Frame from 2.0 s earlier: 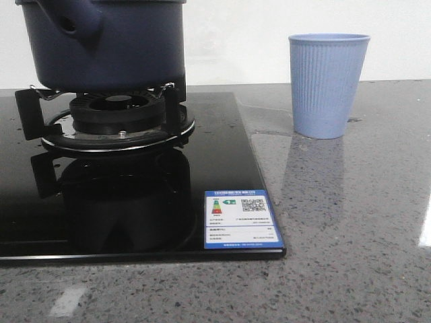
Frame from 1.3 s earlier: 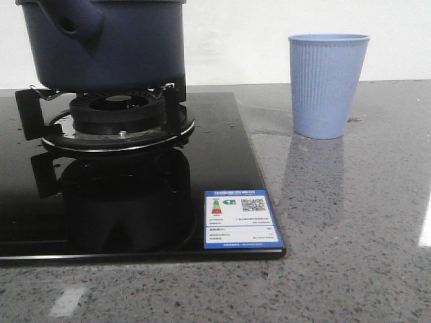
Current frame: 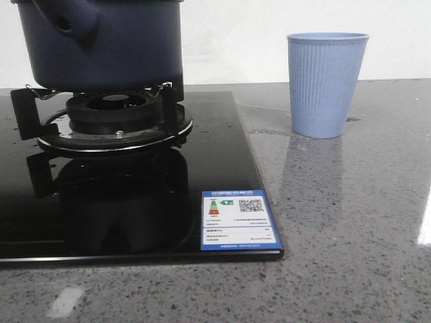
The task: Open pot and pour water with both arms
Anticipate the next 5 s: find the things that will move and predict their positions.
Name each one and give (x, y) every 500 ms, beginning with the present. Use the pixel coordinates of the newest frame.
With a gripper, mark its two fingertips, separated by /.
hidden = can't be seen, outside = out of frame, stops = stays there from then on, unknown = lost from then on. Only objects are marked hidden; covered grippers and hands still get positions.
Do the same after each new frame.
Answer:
right gripper: outside outside outside outside outside outside outside outside (350, 5)/(412, 1) (335, 20)/(402, 13) (324, 47)/(391, 41)

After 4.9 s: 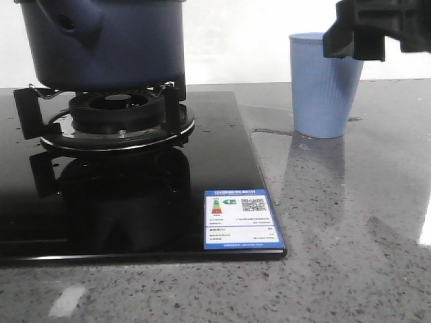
light blue ribbed cup: (327, 83) (327, 83) (327, 83) (327, 83) (327, 83) (327, 83) (327, 83) (327, 83) (327, 83) (328, 83) (327, 73)
right gripper: (326, 46)/(393, 39) (314, 54)/(383, 48) (304, 63)/(374, 56) (302, 60)/(372, 54) (300, 69)/(369, 63) (295, 75)/(365, 68) (294, 69)/(365, 63) (287, 66)/(361, 61) (281, 83)/(357, 75) (285, 82)/(357, 75) (294, 72)/(350, 66)

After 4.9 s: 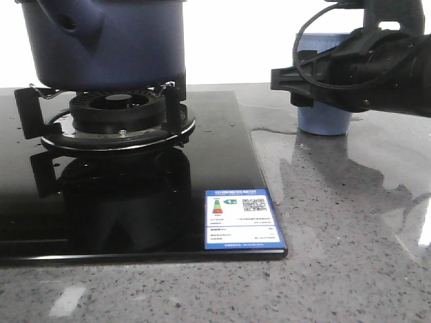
light blue ribbed cup: (330, 83) (315, 27) hidden hidden hidden hidden hidden hidden hidden hidden hidden
right gripper: (296, 81)/(352, 75) (284, 28)/(340, 22) outside outside outside outside outside outside outside outside outside

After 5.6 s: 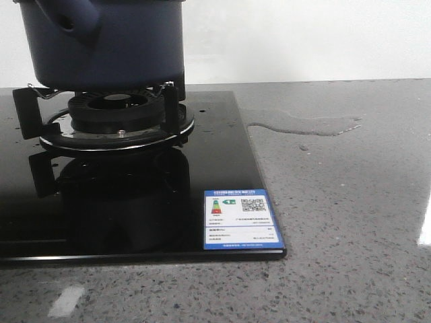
light blue ribbed cup: hidden hidden hidden (322, 1) (355, 41) (352, 78) (348, 85) stops

